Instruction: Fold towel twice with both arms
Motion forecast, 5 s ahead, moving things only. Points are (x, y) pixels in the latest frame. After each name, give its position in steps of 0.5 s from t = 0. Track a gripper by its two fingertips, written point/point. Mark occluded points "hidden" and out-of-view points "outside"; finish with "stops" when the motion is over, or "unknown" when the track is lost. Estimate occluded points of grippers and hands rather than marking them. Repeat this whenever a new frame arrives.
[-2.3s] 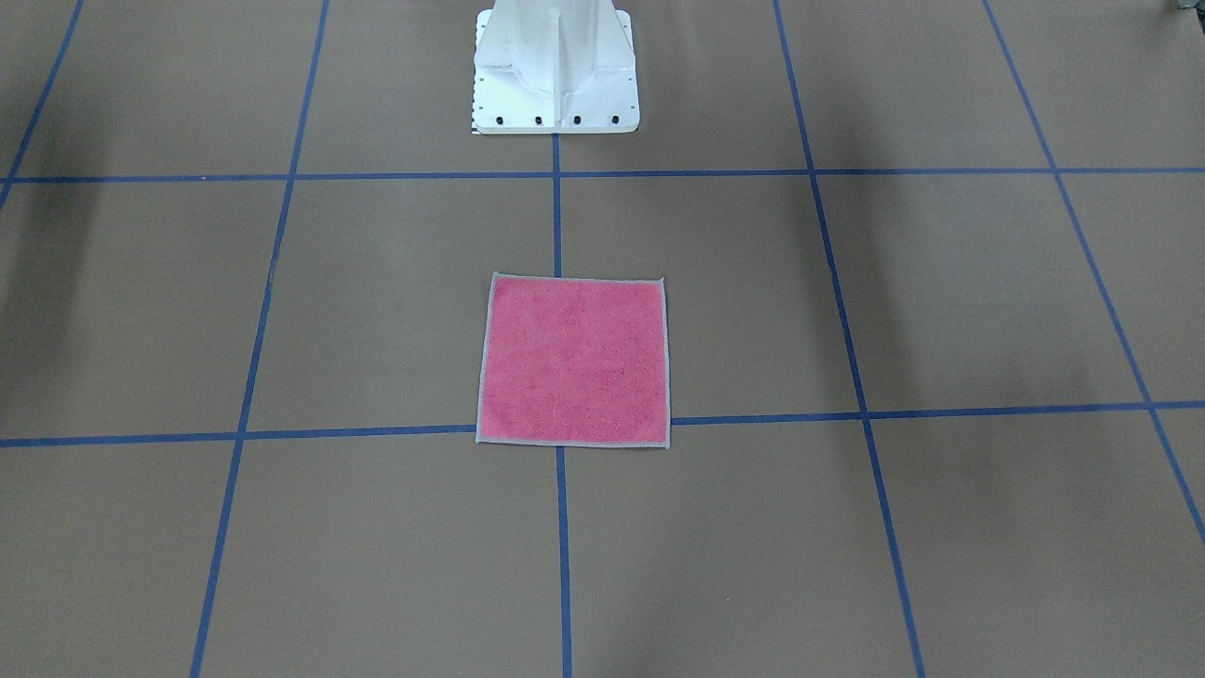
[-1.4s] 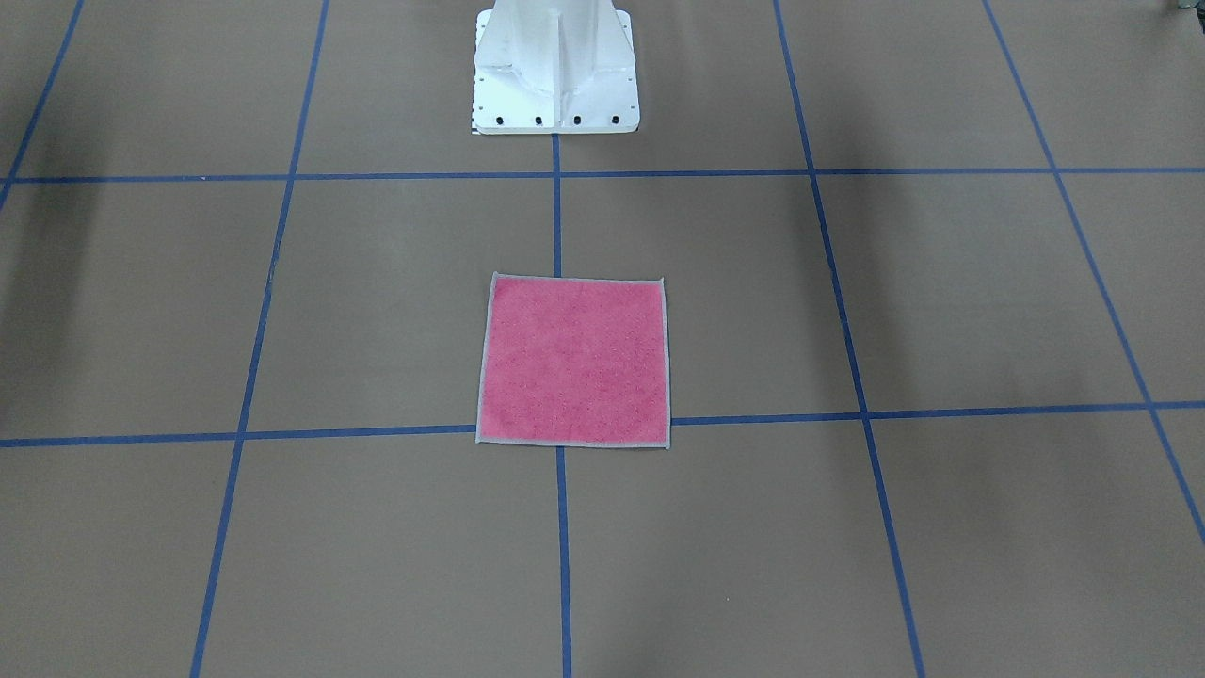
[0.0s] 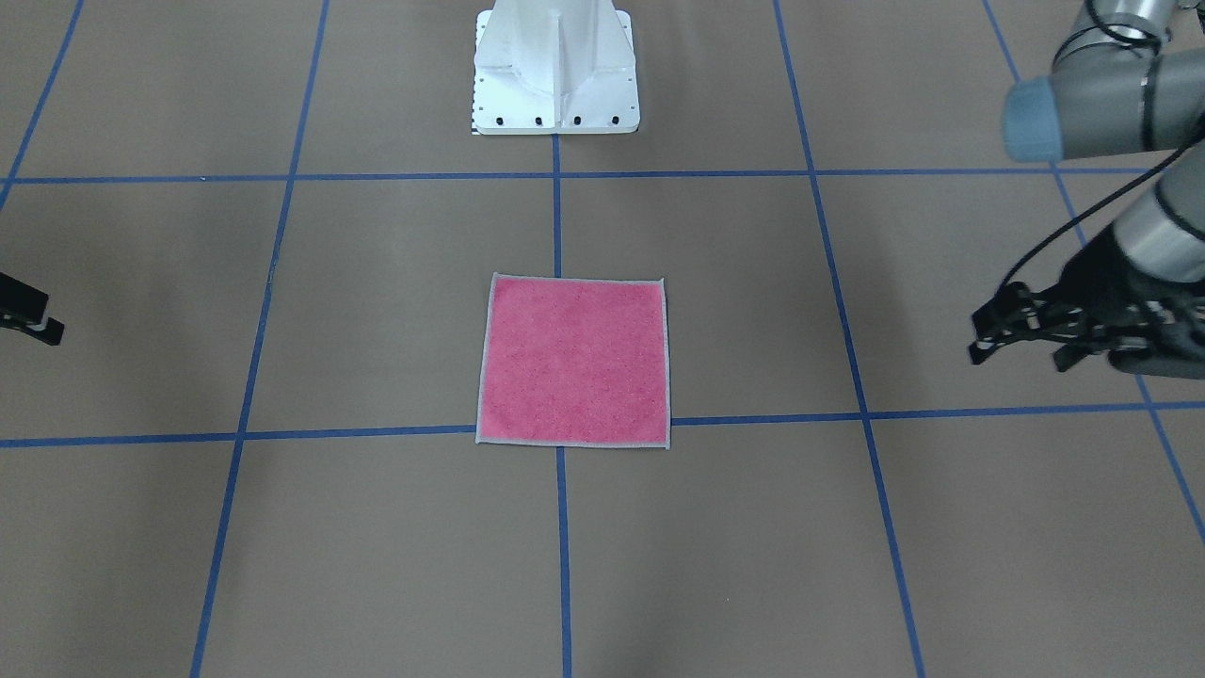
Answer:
robot's left gripper: (1054, 365)/(975, 358) (833, 356)/(771, 362) (745, 321)/(691, 333) (691, 299)/(639, 309) (681, 295)/(633, 305) (670, 294)/(631, 302) (664, 297)/(634, 303) (652, 298)/(641, 300) stops
robot's right gripper: (58, 338)/outside (182, 354)/(111, 361) (336, 327)/(274, 329) (437, 293)/(380, 296) (471, 273)/(416, 276) (479, 270)/(424, 273) (482, 267)/(428, 270) (487, 264)/(432, 267) (503, 259)/(448, 262) (519, 266)/(465, 269) (526, 273)/(481, 275)

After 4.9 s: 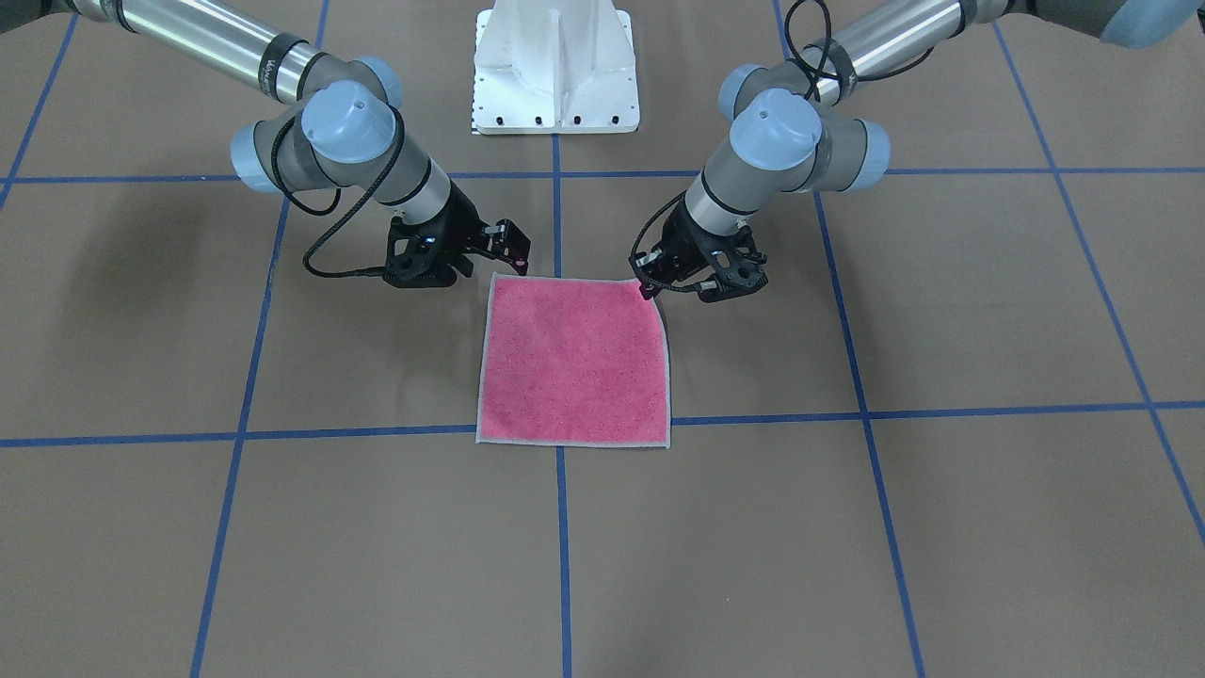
pink and grey towel: (574, 362) (574, 362) (574, 362) (574, 362) (574, 366) (574, 378) (574, 395) stops
robot's left gripper: (644, 296)/(643, 296) (644, 296)/(643, 296) (644, 296)/(643, 296) (640, 298)/(639, 298) (653, 332)/(652, 332) (652, 362)/(652, 362) (661, 372)/(661, 372) (672, 383)/(672, 383) (666, 393)/(666, 394) stops
robot's right gripper: (526, 272)/(478, 275) (513, 278)/(497, 279) (508, 280)/(500, 281) (511, 279)/(511, 279) (508, 295)/(508, 295) (510, 345)/(509, 345) (500, 382)/(500, 382) (495, 395)/(495, 395) stops

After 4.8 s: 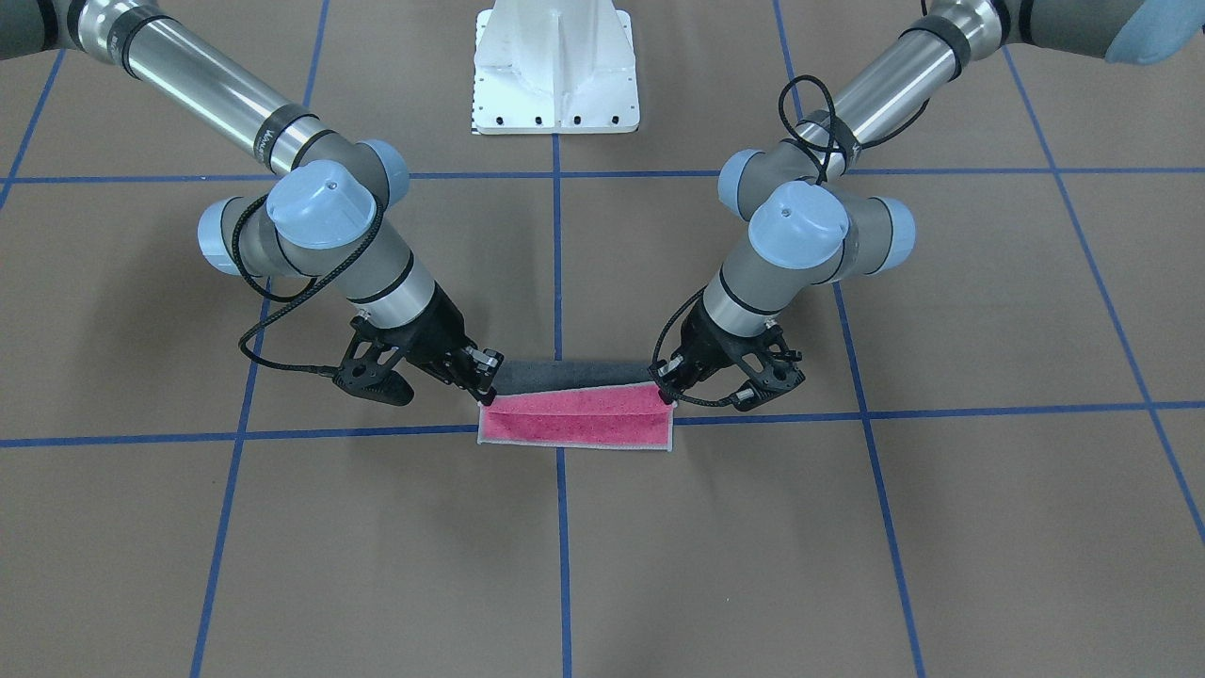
robot's left gripper: (664, 400)/(664, 400) (665, 402)/(665, 402) (682, 396)/(647, 410) (687, 393)/(637, 416) (675, 385)/(625, 409) (663, 384)/(613, 408) (647, 393)/(596, 417) (630, 411)/(577, 434) (630, 430)/(575, 455) (642, 468)/(585, 499) (649, 478)/(589, 510)
robot's right gripper: (491, 401)/(491, 401) (489, 403)/(488, 403) (505, 407)/(466, 399) (504, 413)/(447, 401) (459, 432)/(401, 420) (425, 444)/(367, 431) (409, 449)/(352, 436) (386, 454)/(329, 440) (369, 459)/(311, 445) (367, 446)/(310, 433) (446, 401)/(386, 392)

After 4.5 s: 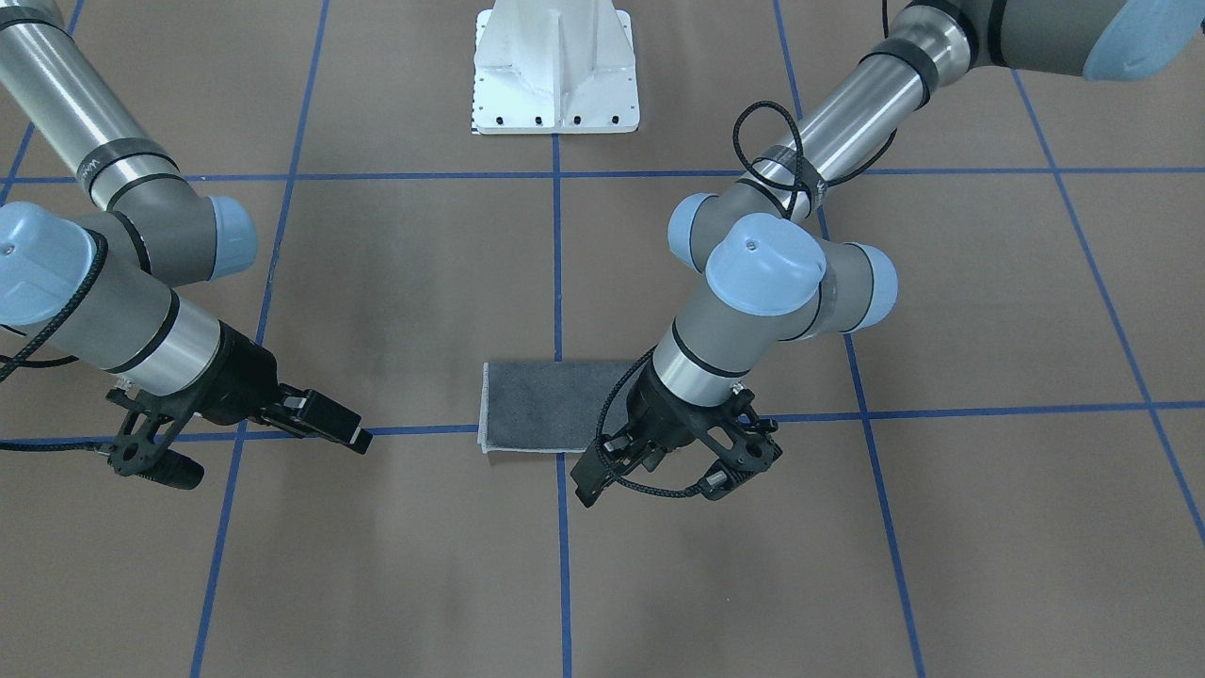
pink and grey towel: (576, 407) (576, 407) (576, 407) (576, 407) (576, 407) (576, 407) (580, 377) (585, 341) (590, 304) (596, 293) (603, 288)
robot's left gripper: (642, 468)/(585, 499) (649, 478)/(589, 510) (651, 478)/(591, 511) (652, 478)/(593, 511) (656, 478)/(597, 511) (663, 478)/(605, 511) (667, 480)/(610, 512) (672, 480)/(614, 512) (685, 483)/(627, 513) (696, 483)/(640, 514) (704, 485)/(648, 516)
robot's right gripper: (367, 446)/(310, 433) (446, 401)/(386, 392) (513, 370)/(452, 361) (525, 363)/(469, 355) (520, 373)/(474, 366) (501, 378)/(494, 377) (498, 367)/(497, 367) (517, 289)/(517, 289) (583, 228)/(582, 229) (628, 209)/(627, 209) (655, 204)/(616, 207)

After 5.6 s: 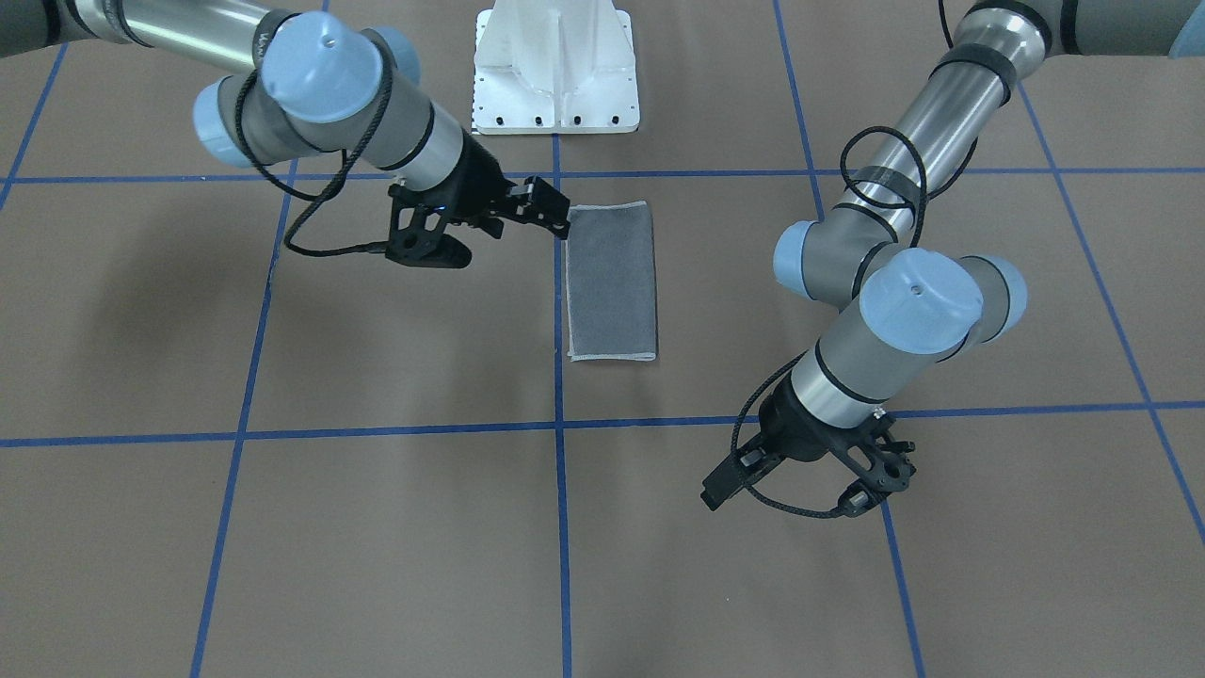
pink and grey towel: (610, 283) (610, 283) (610, 283) (610, 283) (610, 283) (609, 284) (608, 287) (607, 291) (622, 318) (635, 343) (638, 353)
robot's left gripper: (759, 471)/(710, 503) (759, 372)/(716, 395) (714, 267)/(673, 279) (669, 225)/(627, 235) (655, 210)/(614, 218) (640, 215)/(619, 220) (618, 211)/(618, 211) (587, 223)/(586, 223) (621, 300)/(621, 301) (653, 331)/(653, 332) (648, 336)/(647, 336)
robot's right gripper: (564, 233)/(503, 234) (447, 317)/(384, 319) (399, 360)/(334, 361) (390, 369)/(325, 369) (390, 370)/(326, 369) (390, 370)/(325, 369) (387, 370)/(322, 369) stops

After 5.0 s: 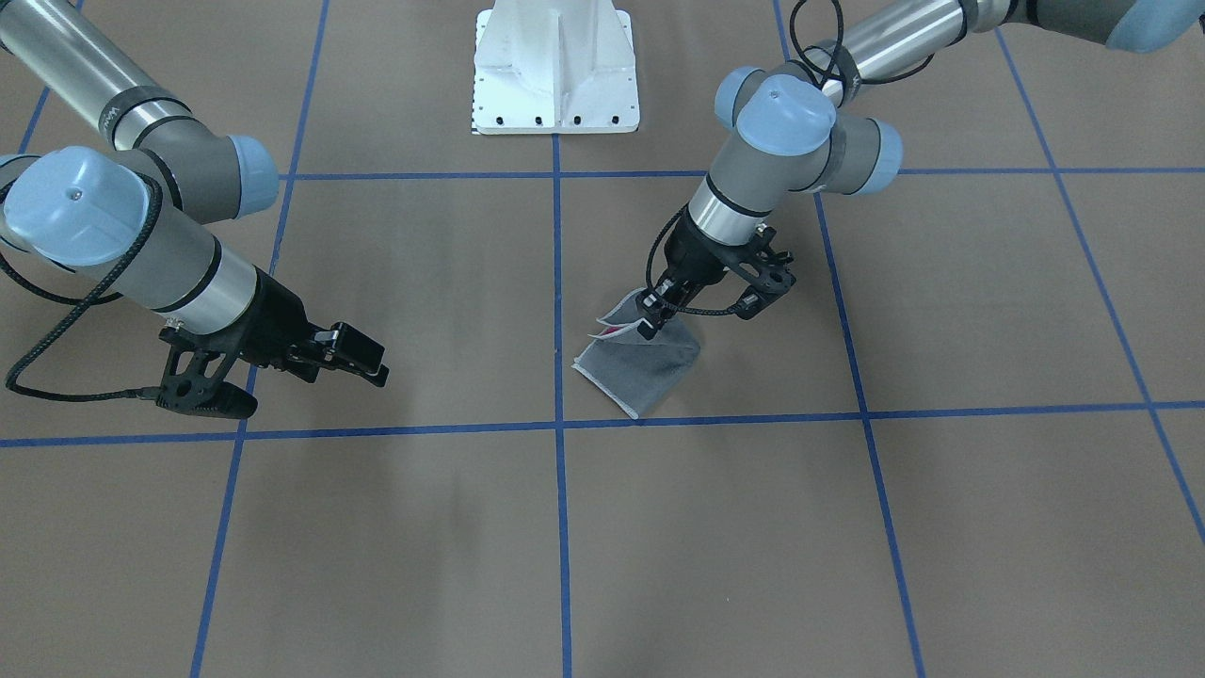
pink and grey towel: (638, 354) (633, 364) (642, 378) (651, 387) (660, 395) stops
robot's left gripper: (644, 337)/(643, 337) (619, 362)/(618, 363) (653, 396)/(652, 397) (671, 416)/(670, 416) (693, 408)/(666, 440) (693, 413)/(659, 452) (677, 435)/(643, 476) (701, 455)/(669, 499) (799, 495)/(761, 540) (1044, 492)/(984, 516) outside/(1163, 434)
robot's right gripper: (384, 380)/(320, 377) (384, 383)/(320, 381) (385, 383)/(322, 381) (387, 385)/(324, 382) (385, 385)/(321, 382) (384, 386)/(321, 382) (381, 388)/(318, 384) (379, 388)/(315, 385) (325, 414)/(259, 411) (144, 462)/(55, 468) outside

